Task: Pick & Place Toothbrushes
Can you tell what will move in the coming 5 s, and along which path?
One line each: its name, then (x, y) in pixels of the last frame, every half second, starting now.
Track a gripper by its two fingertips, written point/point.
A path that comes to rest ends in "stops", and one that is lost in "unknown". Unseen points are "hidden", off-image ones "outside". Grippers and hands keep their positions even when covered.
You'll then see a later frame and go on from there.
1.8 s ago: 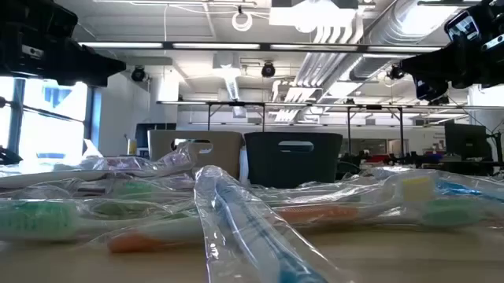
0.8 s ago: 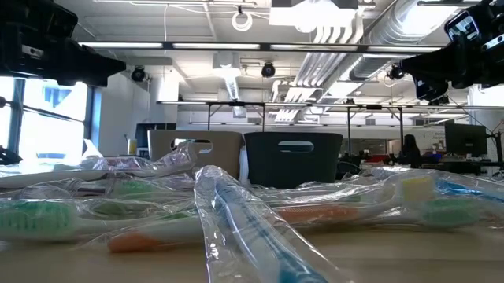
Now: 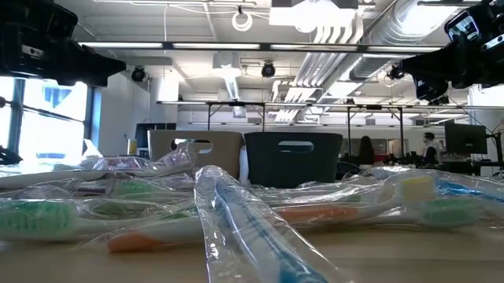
robot's right gripper: (401, 67)/(401, 67) (401, 67)/(401, 67) (401, 67)/(401, 67) (401, 67)/(401, 67) (401, 67)/(401, 67) (401, 67)/(401, 67) (401, 67)/(401, 67) (401, 67)/(401, 67) (401, 67)/(401, 67) (401, 67)/(401, 67) (400, 55)/(400, 55)

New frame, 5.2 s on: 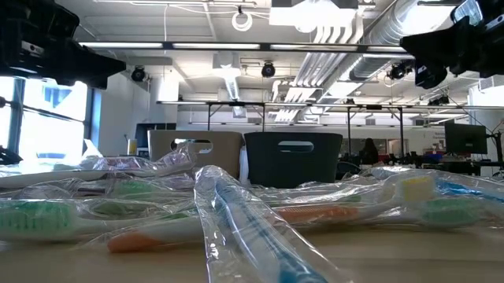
robot's right gripper: (401, 43)/(400, 43) (397, 36)/(397, 36) (381, 43)/(381, 43) (362, 57)/(362, 57) (373, 103)/(373, 103) (390, 134)/(390, 134) (416, 156)/(416, 156) (413, 155)/(417, 156) (420, 160)/(428, 162) (436, 183)/(444, 182) (438, 195)/(442, 193)

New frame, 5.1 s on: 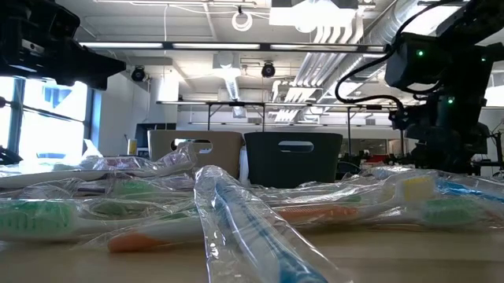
plastic-wrapped purple and white toothbrush: hidden hidden hidden (342, 85) (333, 82) (312, 73) (304, 71) (298, 71) (293, 71) (293, 75) (292, 79)
robot's left gripper: (123, 75)/(123, 75) (123, 75)/(123, 75) (123, 75)/(123, 75) (132, 68)/(132, 68) (137, 63)/(137, 63) (137, 51)/(137, 51) (145, 63)/(145, 63) (157, 59)/(157, 59) (179, 72)/(179, 71) (213, 67)/(213, 67) (249, 53)/(249, 53)
robot's right gripper: (438, 195)/(441, 194) (433, 188)/(434, 188) (376, 140)/(377, 141) (327, 78)/(328, 79) (323, 75)/(324, 76) (299, 56)/(299, 57) (289, 60)/(289, 61) (286, 53)/(286, 54) (283, 55)/(284, 56) (283, 58)/(284, 59) (283, 69)/(284, 70)

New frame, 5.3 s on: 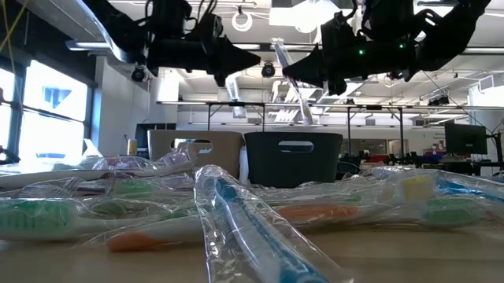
plastic-wrapped purple and white toothbrush: (292, 81) (292, 80) (292, 80) (291, 79) (283, 79) (283, 77) (282, 77) (282, 77) (281, 76) (281, 79) (270, 88)
robot's left gripper: (261, 62)/(261, 61) (277, 54)/(277, 43) (276, 63)/(277, 52) (279, 56)/(280, 45) (279, 57)/(280, 45) (279, 55)/(279, 48) (279, 52)/(279, 51) (279, 53)/(279, 51) (279, 53)/(279, 51) (279, 55)/(279, 54) (270, 69)/(270, 67)
robot's right gripper: (283, 73)/(284, 74) (283, 74)/(284, 75) (283, 71)/(283, 72) (281, 69)/(281, 69) (273, 67)/(273, 68) (273, 66)/(273, 66) (273, 67)/(273, 67) (272, 67)/(274, 69) (270, 64)/(274, 70) (271, 71)/(275, 79) (285, 62)/(289, 71)

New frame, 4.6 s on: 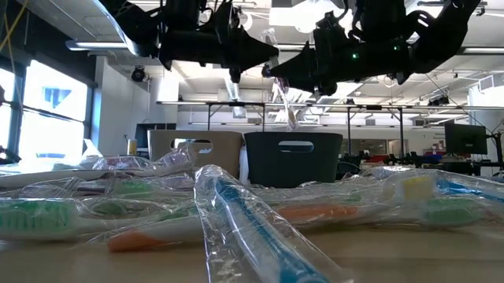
plastic-wrapped purple and white toothbrush: (281, 79) (268, 90) (245, 98) (222, 106) (221, 126) hidden hidden hidden hidden hidden hidden
robot's left gripper: (279, 55)/(279, 54) (269, 70)/(269, 69) (242, 72)/(243, 71) (224, 91)/(225, 90) (221, 115)/(222, 114) (225, 133)/(226, 132) (223, 141)/(225, 138) (219, 144)/(226, 139) (219, 144)/(226, 139) (220, 144)/(226, 138) (212, 150)/(219, 145)
robot's right gripper: (271, 72)/(275, 80) (291, 58)/(294, 67) (304, 62)/(306, 71) (305, 64)/(307, 73) (306, 65)/(307, 74) (307, 69)/(309, 78) (308, 71)/(310, 80) (308, 71)/(310, 80) (310, 77)/(312, 85) stops

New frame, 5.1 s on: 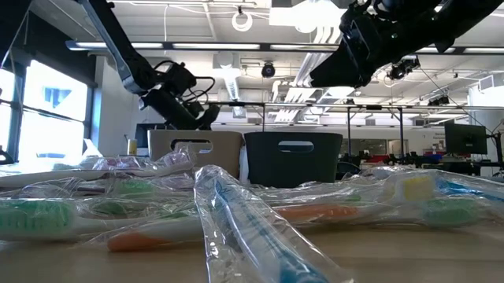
robot's left gripper: (211, 151)/(218, 147) (217, 141)/(225, 140) (225, 135)/(232, 135) (227, 135)/(235, 134) (228, 135)/(235, 134) (228, 135)/(235, 135) (230, 135)/(233, 135) (234, 135)/(235, 135) (241, 133)/(241, 133) (243, 129)/(243, 129) (235, 125)/(236, 125)

